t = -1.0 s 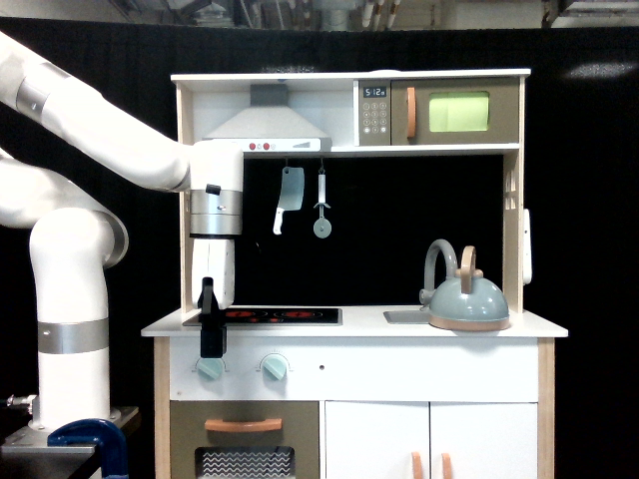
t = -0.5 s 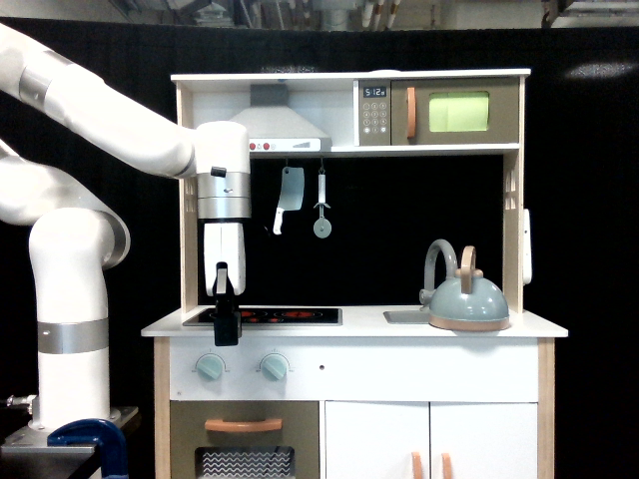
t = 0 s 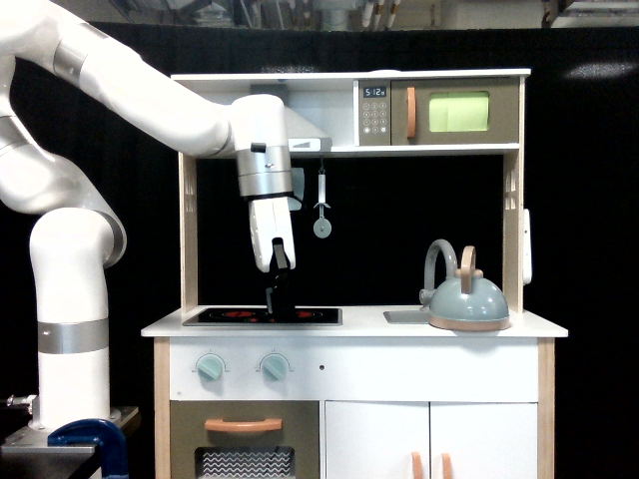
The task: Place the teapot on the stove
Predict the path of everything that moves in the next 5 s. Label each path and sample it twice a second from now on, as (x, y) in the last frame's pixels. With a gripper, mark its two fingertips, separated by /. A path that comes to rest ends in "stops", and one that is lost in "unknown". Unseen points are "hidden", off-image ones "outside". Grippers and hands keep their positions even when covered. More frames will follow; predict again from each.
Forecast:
gripper: (277, 302)/(284, 312) (331, 287)/(360, 297) (372, 277)/(421, 289) (398, 266)/(452, 279) (408, 260)/(463, 274) (412, 262)/(467, 275) (420, 260)/(474, 273) (434, 261)/(486, 274) (462, 270)/(473, 272) (467, 273)/(467, 273) (464, 271)/(464, 271)

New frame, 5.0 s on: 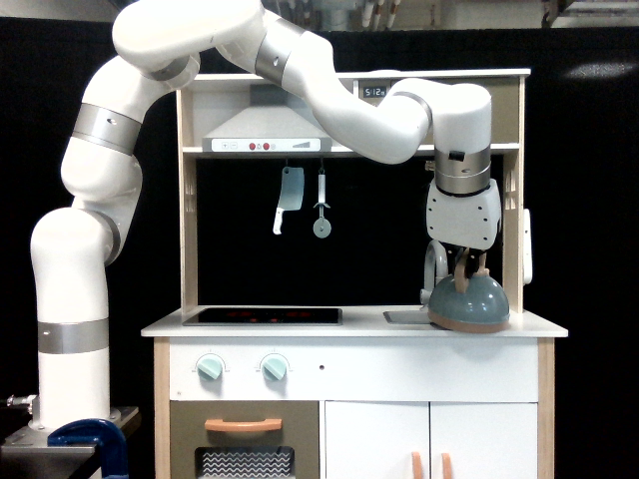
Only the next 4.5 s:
blue-grey teapot: (469, 294) (427, 290) (343, 286) (282, 284) (267, 285) (253, 286) (239, 287) stops
gripper: (464, 271)/(464, 271) (416, 266)/(416, 266) (336, 264)/(336, 264) (274, 264)/(274, 264) (243, 264)/(243, 264) (230, 262)/(230, 262) (210, 259)/(239, 267) (206, 254)/(243, 264) (203, 230)/(241, 239) (202, 208)/(240, 217)

